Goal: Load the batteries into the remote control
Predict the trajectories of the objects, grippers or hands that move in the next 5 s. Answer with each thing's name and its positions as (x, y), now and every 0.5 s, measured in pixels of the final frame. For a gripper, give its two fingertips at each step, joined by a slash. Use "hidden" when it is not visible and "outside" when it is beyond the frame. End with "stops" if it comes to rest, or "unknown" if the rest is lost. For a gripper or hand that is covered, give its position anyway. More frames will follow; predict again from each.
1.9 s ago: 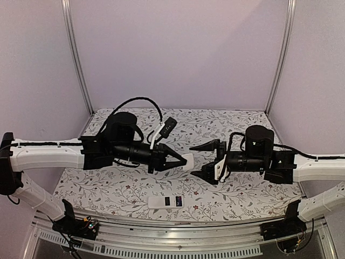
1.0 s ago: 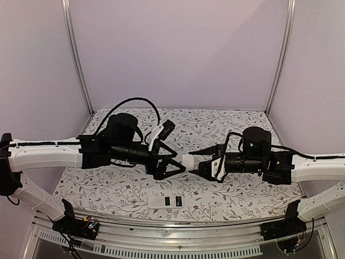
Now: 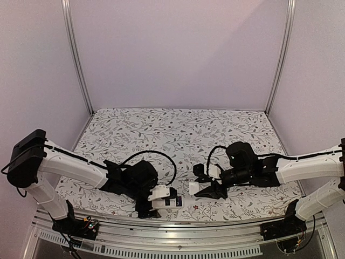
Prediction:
white battery cover: (194, 188) (189, 197) (182, 198) (180, 199) stops
robot's left gripper: (159, 195)/(159, 217) (156, 196)/(157, 215) (150, 196)/(152, 214) (148, 197)/(149, 212) (147, 200)/(148, 213) stops
robot's right gripper: (195, 194)/(195, 183) (190, 203)/(190, 193) (183, 203)/(183, 193) (181, 204)/(180, 194) (181, 205)/(181, 195) (179, 204)/(179, 195) (182, 204)/(182, 194) (181, 203)/(181, 193) stops

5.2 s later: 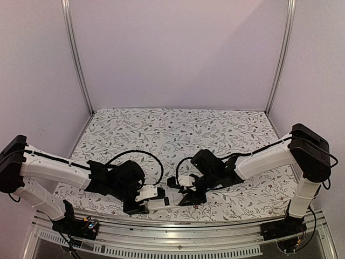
robot's left gripper: (147, 201)/(148, 213) (147, 201)/(148, 213) (147, 201)/(148, 213) (147, 201)/(148, 213) (147, 201)/(148, 213) (147, 200)/(148, 212) (147, 200)/(147, 213) (146, 199)/(147, 214) (148, 195)/(150, 215) (157, 192)/(159, 213) (161, 197)/(162, 212)
robot's right gripper: (180, 205)/(179, 195) (179, 205)/(179, 195) (179, 204)/(178, 194) (178, 204)/(177, 194) (178, 204)/(176, 193) (178, 204)/(176, 193) (179, 205)/(176, 193) (178, 205)/(175, 190) (179, 204)/(175, 188) (185, 166)/(190, 154) (196, 162)/(206, 160)

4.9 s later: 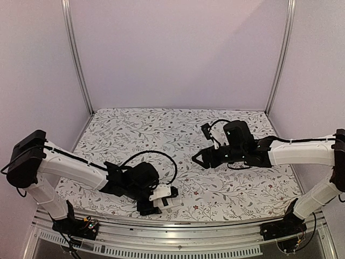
white remote control: (163, 203) (166, 203) (169, 203) (171, 203) (172, 203) stops
white battery cover: (176, 200) (180, 201) (184, 201) (185, 201) (187, 201) (188, 202) (188, 202) (188, 203) (188, 203) stops
robot's left gripper: (159, 196)/(161, 213) (162, 198)/(163, 211) (163, 199)/(163, 211) (164, 199)/(165, 211) (164, 199)/(166, 211) (167, 201)/(168, 213) stops
robot's right gripper: (193, 159)/(202, 155) (197, 174)/(207, 173) (194, 184)/(203, 183) (189, 201)/(196, 201) (185, 201)/(191, 202) (184, 203)/(190, 203) (184, 203)/(190, 204) (185, 203)/(190, 204) (185, 203)/(190, 203) (185, 201)/(187, 201) (186, 200)/(187, 200)

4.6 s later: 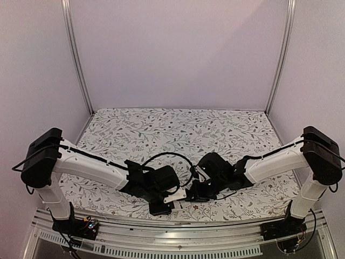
white battery cover: (185, 203) (185, 204) (186, 205) (188, 203) (190, 198) (189, 192) (188, 187) (186, 182) (185, 180) (185, 179) (187, 174)
robot's left gripper: (168, 202)/(169, 214) (167, 202)/(169, 214) (169, 201)/(171, 216) (169, 201)/(171, 218) (172, 193)/(175, 210) (171, 164)/(173, 186) (181, 165)/(180, 184) (184, 171)/(182, 184) (185, 173)/(183, 183) (185, 179)/(184, 182) (184, 177)/(184, 177)
robot's right gripper: (185, 200)/(187, 201) (186, 200)/(187, 200) (188, 202)/(189, 203) (189, 199)/(189, 199) (190, 196)/(190, 196) (187, 180)/(187, 180) (187, 182)/(187, 182) (188, 183)/(188, 183) (187, 182)/(187, 182) (187, 182)/(187, 182) (189, 182)/(190, 176)

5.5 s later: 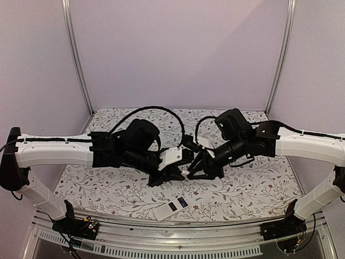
white remote control: (171, 208) (171, 208) (171, 208) (171, 208) (171, 208) (171, 208) (171, 208) (171, 208) (171, 208) (171, 205) (172, 197)
white battery cover: (185, 174) (185, 174) (184, 159) (185, 148) (189, 144) (192, 144) (191, 147) (201, 155) (205, 163) (204, 165) (204, 166)
robot's left gripper: (183, 178)/(183, 178) (183, 178)/(183, 179) (174, 153)/(176, 171) (182, 145)/(183, 150) (188, 140)/(188, 140) (190, 146)/(190, 146) (189, 147)/(190, 150) (176, 176)/(183, 202) (165, 196)/(172, 218) (166, 202)/(171, 214) (167, 192)/(170, 203)
robot's right gripper: (188, 178)/(188, 172) (188, 177)/(188, 176) (188, 162)/(187, 162) (188, 151)/(188, 150) (192, 150)/(192, 141) (194, 150)/(194, 145) (193, 151)/(193, 150) (203, 156)/(203, 156) (206, 168)/(206, 168) stops

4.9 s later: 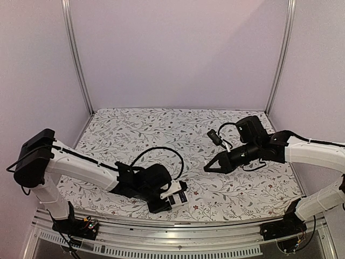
white remote control: (170, 201) (179, 182) (185, 171) (187, 169) (187, 169) (187, 170) stops
white battery cover: (204, 166) (202, 162) (199, 157) (198, 159) (198, 159) (199, 162) (200, 167) stops
robot's left gripper: (166, 196)/(170, 207) (179, 170)/(183, 182) (180, 163)/(185, 176) (181, 161)/(185, 174) (181, 161)/(186, 174) (181, 162)/(186, 175) (182, 165)/(187, 178) stops
robot's right gripper: (205, 169)/(205, 169) (202, 165)/(202, 165) (200, 160)/(200, 160) (199, 163)/(199, 163) (199, 163)/(199, 163) (199, 163)/(200, 163) (199, 160)/(201, 159) (200, 160)/(204, 159) (200, 162)/(205, 160) (199, 161)/(200, 161) (198, 162)/(200, 162)

